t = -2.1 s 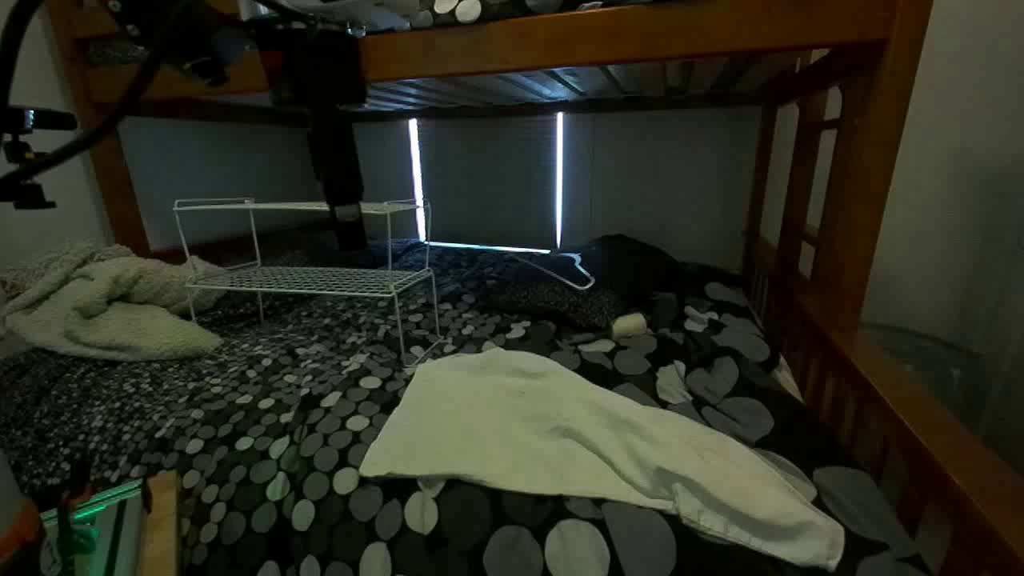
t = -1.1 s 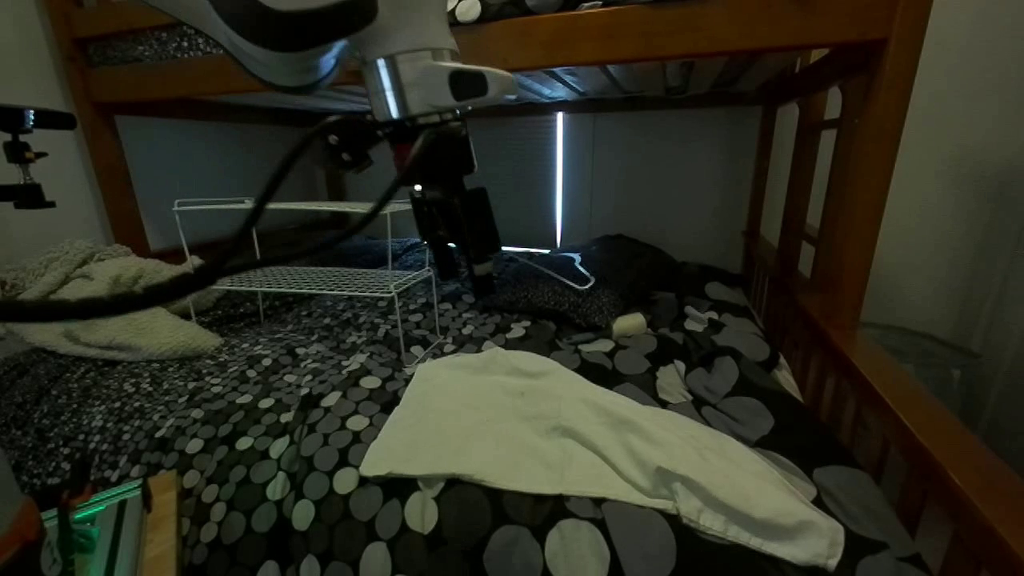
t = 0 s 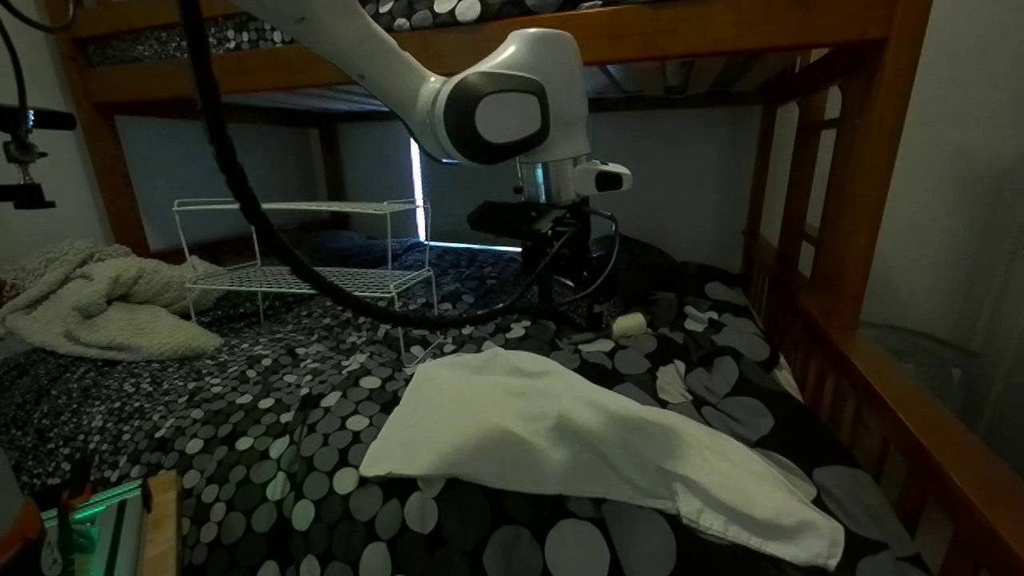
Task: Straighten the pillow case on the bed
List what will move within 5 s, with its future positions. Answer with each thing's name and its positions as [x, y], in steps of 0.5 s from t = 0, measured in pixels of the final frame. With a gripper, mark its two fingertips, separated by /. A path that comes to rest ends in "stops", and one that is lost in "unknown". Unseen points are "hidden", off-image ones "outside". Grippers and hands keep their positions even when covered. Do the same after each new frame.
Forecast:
gripper: [595, 325]/[549, 310] [600, 327]/[553, 311] [608, 327]/[562, 313] [617, 344]/[574, 331] [629, 371]/[586, 356] [640, 385]/[597, 369] [649, 402]/[607, 385] [648, 420]/[605, 402] [645, 418]/[602, 401] [623, 410]/[581, 393] [593, 420]/[553, 401]

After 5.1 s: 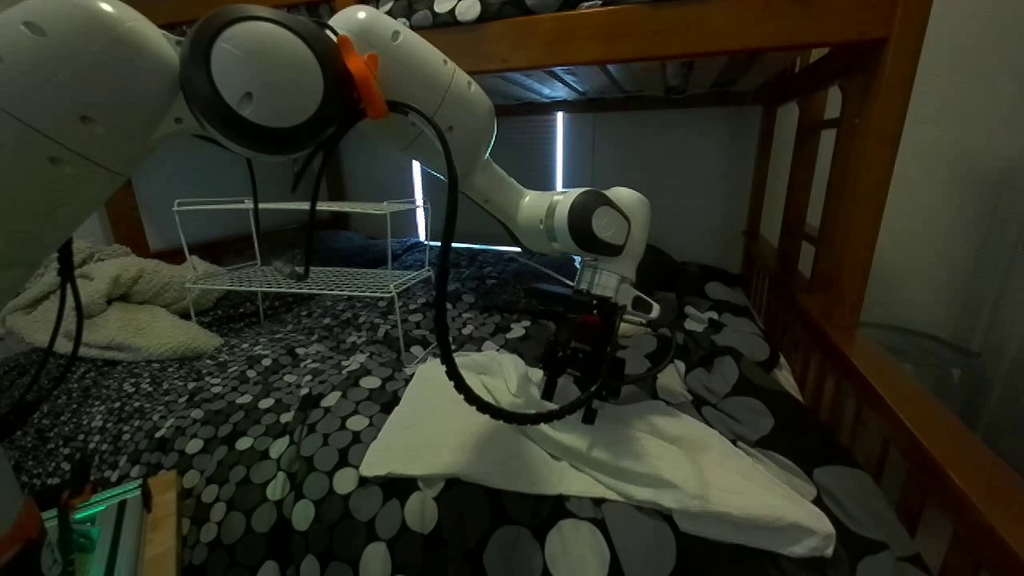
gripper: [589, 423]/[550, 403] [574, 444]/[537, 423] [576, 441]/[541, 419] [609, 379]/[579, 361] [613, 419]/[600, 400] [616, 428]/[603, 408] [625, 439]/[618, 425] [632, 422]/[631, 420] [637, 391]/[637, 390] [598, 393]/[598, 392] [617, 418]/[617, 417]

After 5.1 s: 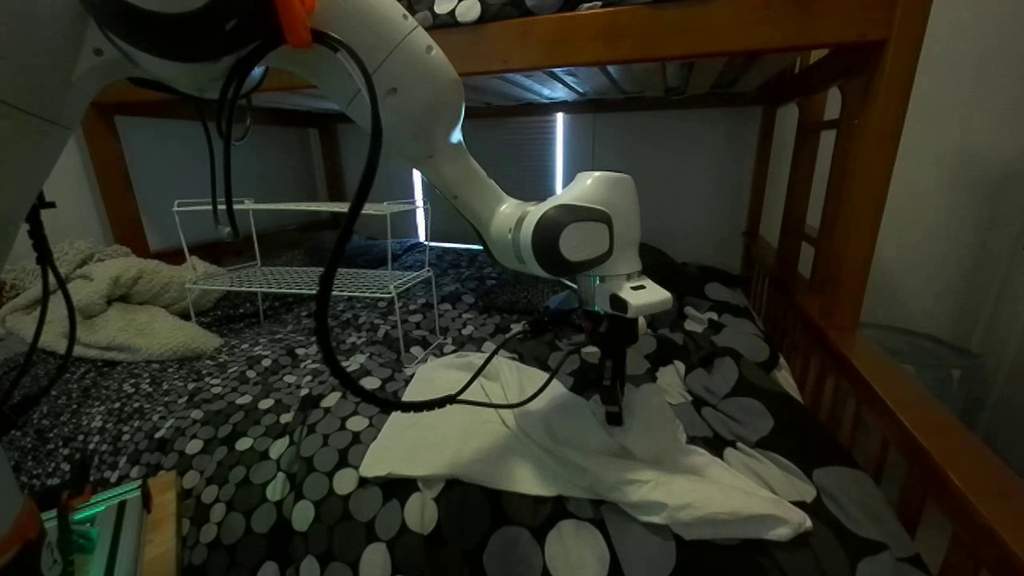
gripper: [616, 423]/[617, 421] [617, 425]/[617, 423] [608, 431]/[609, 429] [589, 441]/[590, 439] [568, 441]/[569, 439] [573, 444]/[573, 441] [580, 476]/[580, 473] [574, 493]/[575, 488] [578, 494]/[586, 456] [570, 444]/[576, 396] [571, 407]/[585, 376]

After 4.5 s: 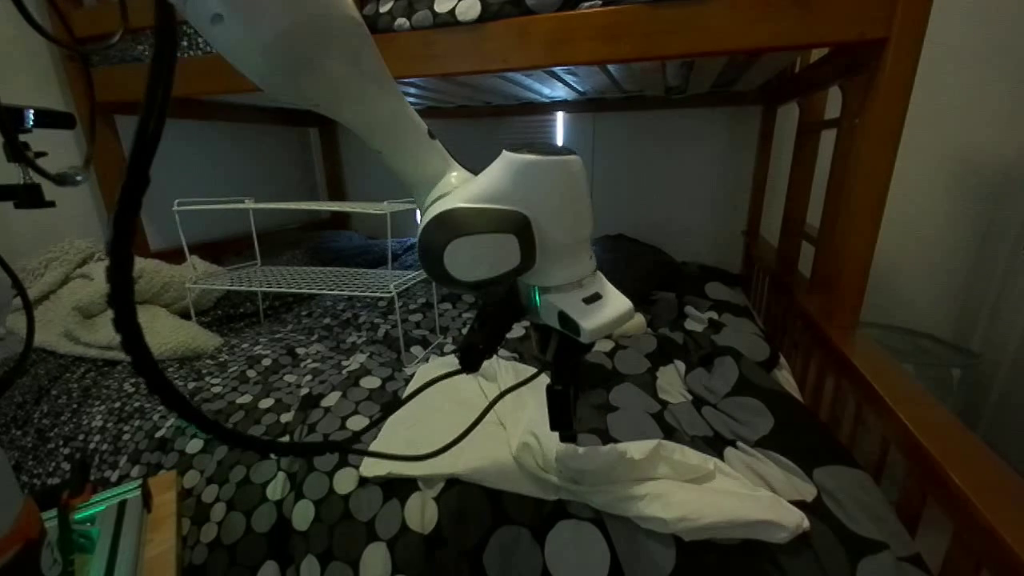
gripper: [570, 441]/[576, 393] [571, 406]/[585, 375] [571, 410]/[587, 380] [552, 421]/[584, 406] [565, 446]/[607, 437] [587, 458]/[621, 452] [587, 456]/[613, 455] [589, 452]/[623, 453] [597, 454]/[625, 455] [596, 447]/[632, 450] [597, 439]/[636, 444]

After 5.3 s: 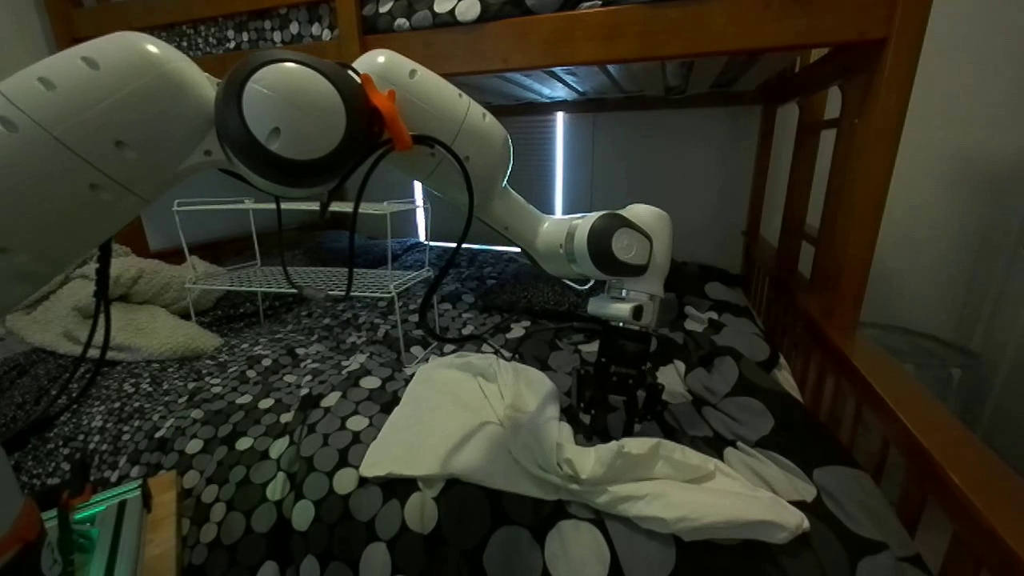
white pillow case: [558, 451] [558, 451] [558, 451] [561, 450] [568, 445] [576, 439] [585, 432] [602, 420] [607, 411] stops
gripper: [591, 441]/[626, 447] [589, 447]/[615, 452] [596, 450]/[607, 453] [610, 443]/[611, 443] [672, 362]/[673, 362] [688, 319]/[688, 319] [688, 310]/[688, 309] [696, 280]/[696, 280] [716, 273]/[716, 272] [739, 272]/[739, 272] [732, 270]/[732, 269]

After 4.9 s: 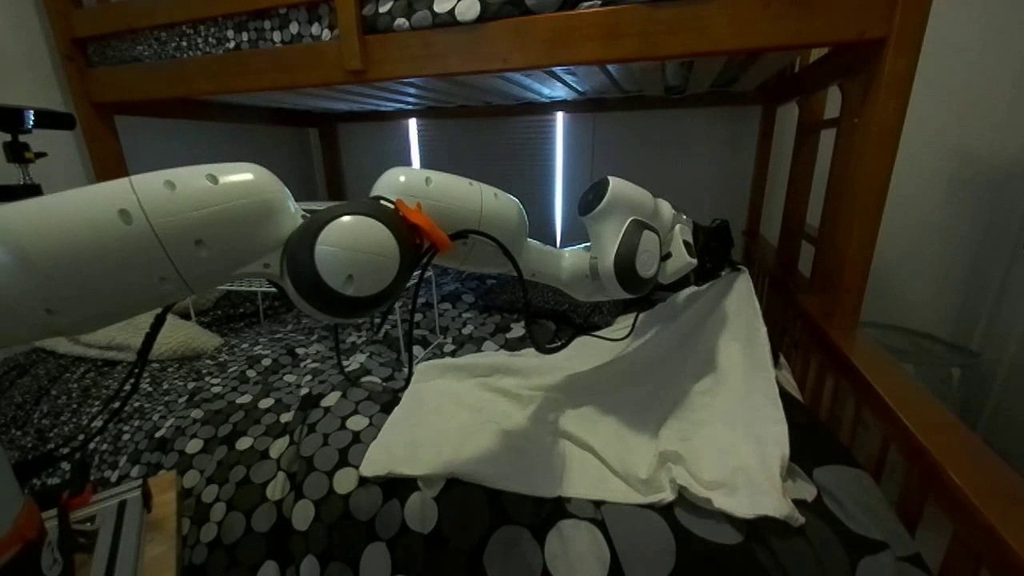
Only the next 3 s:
white pillow case: [613, 406] [600, 426] stops
gripper: [736, 267]/[736, 267] [703, 274]/[711, 258] [681, 273]/[705, 241] [647, 244]/[681, 223] [620, 231]/[653, 221] [650, 189]/[664, 182] [670, 162]/[669, 158]

